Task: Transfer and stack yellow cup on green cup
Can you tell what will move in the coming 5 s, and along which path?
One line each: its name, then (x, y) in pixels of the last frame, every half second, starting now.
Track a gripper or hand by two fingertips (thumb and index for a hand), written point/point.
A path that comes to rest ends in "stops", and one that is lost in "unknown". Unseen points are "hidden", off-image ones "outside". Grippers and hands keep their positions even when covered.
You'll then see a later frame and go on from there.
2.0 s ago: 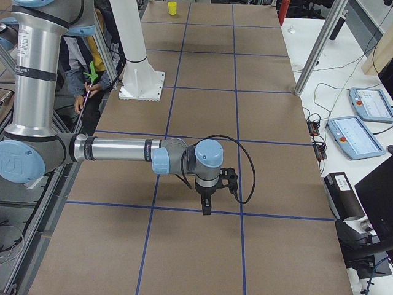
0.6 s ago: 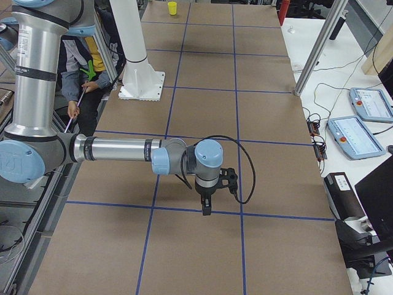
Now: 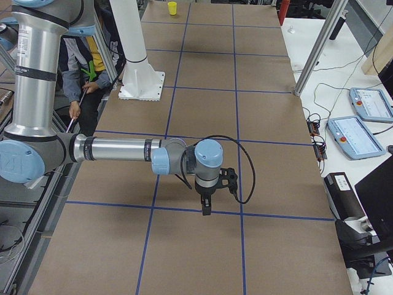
robot's left gripper: outside/(222, 1) outside outside outside outside outside/(229, 1) (207, 1)/(216, 6) (195, 8)/(204, 11) (183, 13)/(191, 14) (175, 16)/(182, 15) (170, 14)/(176, 12)
robot's right gripper: (203, 191)/(205, 212) (204, 190)/(206, 211) (206, 188)/(210, 209) (210, 191)/(213, 212) (214, 186)/(214, 207) (213, 187)/(213, 207) (213, 187)/(213, 208) (213, 187)/(213, 207) (214, 185)/(215, 205) (215, 182)/(217, 202) (215, 179)/(218, 199)

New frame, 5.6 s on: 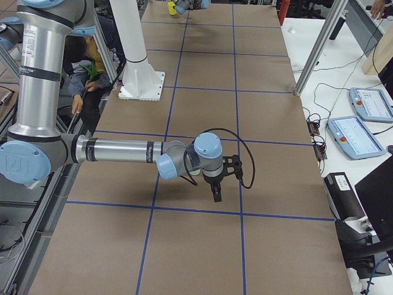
robot's left gripper: (170, 15)/(177, 13) (170, 17)/(176, 14) (167, 18)/(172, 15) (166, 19)/(171, 15) (165, 19)/(170, 15) (165, 18)/(170, 16) (165, 18)/(169, 16) (166, 14)/(170, 12) (172, 7)/(177, 7) (182, 2)/(189, 3) (193, 1)/(200, 2)
robot's right gripper: (215, 179)/(218, 198) (214, 179)/(218, 198) (214, 178)/(218, 197) (214, 178)/(218, 197) (214, 178)/(218, 197) (214, 178)/(218, 197) (214, 177)/(218, 197) (215, 176)/(219, 195) (218, 173)/(223, 191) (220, 170)/(225, 189) (221, 169)/(226, 188)

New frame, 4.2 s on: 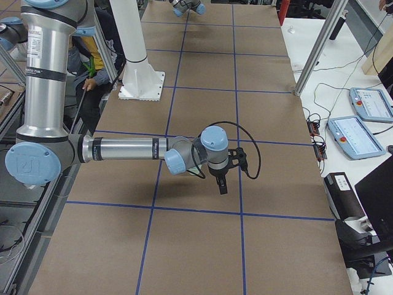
yellow cup: hidden hidden hidden hidden hidden hidden (225, 13) (224, 19) (224, 25) (222, 28) (219, 29)
robot's left gripper: (176, 5)/(182, 5) (188, 1)/(194, 2) (197, 0)/(204, 2) (204, 2)/(210, 5) (212, 6)/(216, 10) (220, 6)/(221, 11) (221, 16)/(220, 21) (224, 24)/(220, 27) (224, 29)/(218, 32) (220, 35)/(212, 36) (220, 34)/(210, 35)
robot's right gripper: (219, 172)/(223, 190) (221, 170)/(226, 188) (221, 169)/(226, 188) (221, 169)/(226, 188) (221, 169)/(225, 188) (220, 169)/(225, 187) (220, 167)/(225, 186) (223, 160)/(228, 179) (226, 144)/(233, 162) (236, 117)/(242, 134) (234, 76)/(237, 94)

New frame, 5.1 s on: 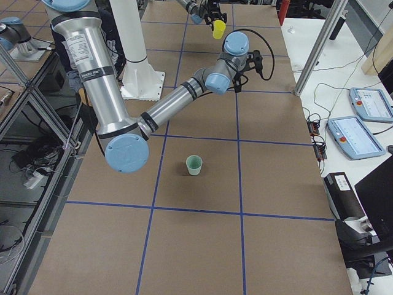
yellow cup: (219, 29) (217, 34) (215, 39) (213, 43) (210, 44) (209, 45) (208, 45) (207, 46) (206, 46) (208, 47) (213, 52)
robot's left gripper: (220, 34)/(210, 35) (220, 36)/(211, 37) (219, 39)/(210, 40) (215, 46)/(205, 48) (212, 48)/(203, 50) (210, 48)/(200, 50) (209, 48)/(199, 50) (209, 49)/(199, 50) (209, 49)/(199, 51) stops
robot's right gripper: (233, 72)/(237, 90) (225, 50)/(226, 66) (213, 36)/(213, 51) (209, 32)/(209, 45) (208, 35)/(208, 48) (208, 37)/(208, 49) (208, 40)/(209, 52) (207, 45)/(207, 55) (207, 48)/(207, 51) (207, 50)/(207, 50) (209, 56)/(209, 56)

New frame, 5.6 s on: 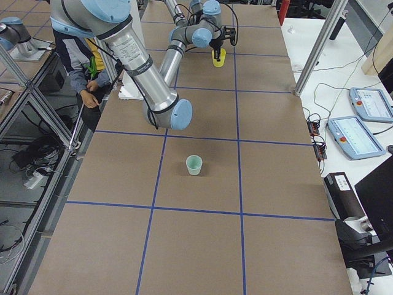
yellow cup: (219, 58) (224, 73) (229, 89) (231, 101) (227, 112) (219, 126) (212, 140) (205, 148) (199, 152) (194, 156) (194, 156)
hand on the left: (97, 102)/(97, 106) (79, 72)/(78, 72) (62, 42)/(59, 38) (57, 31)/(54, 26) (68, 45)/(67, 43) (81, 66)/(80, 66) (94, 86)/(93, 89) (100, 96)/(100, 100) stops
robot's left gripper: (215, 49)/(202, 52) (221, 52)/(210, 56) (227, 43)/(219, 49) (226, 29)/(220, 36) (225, 15)/(220, 23) (223, 3)/(219, 10) outside/(212, 5) (208, 2)/(206, 7) stops
robot's right gripper: (224, 68)/(224, 69) (232, 82)/(231, 83) (233, 95)/(233, 95) (232, 105)/(232, 106) (231, 115)/(231, 115) (227, 131)/(227, 131) (218, 144)/(218, 145) (205, 155)/(205, 155) (198, 158)/(198, 159) (192, 160)/(192, 161) (193, 161)/(193, 162)

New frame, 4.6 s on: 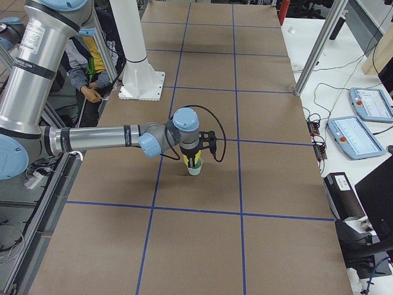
hand on the left: (100, 96)/(100, 100) (100, 96)/(100, 100) (100, 96)/(100, 100) (100, 96)/(100, 100) (100, 96)/(100, 100) (100, 96)/(100, 100) (100, 96)/(100, 100) (99, 95)/(99, 100) (96, 93)/(95, 98) (92, 91)/(91, 96) (90, 90)/(88, 95)
robot's right gripper: (192, 161)/(192, 162) (193, 161)/(194, 161) (197, 159)/(197, 160) (197, 161)/(197, 162) (198, 160)/(198, 161) (197, 159)/(198, 163) (198, 153)/(199, 167) (199, 165)/(202, 183) (195, 182)/(197, 202) (194, 189)/(195, 210) (194, 190)/(195, 211)

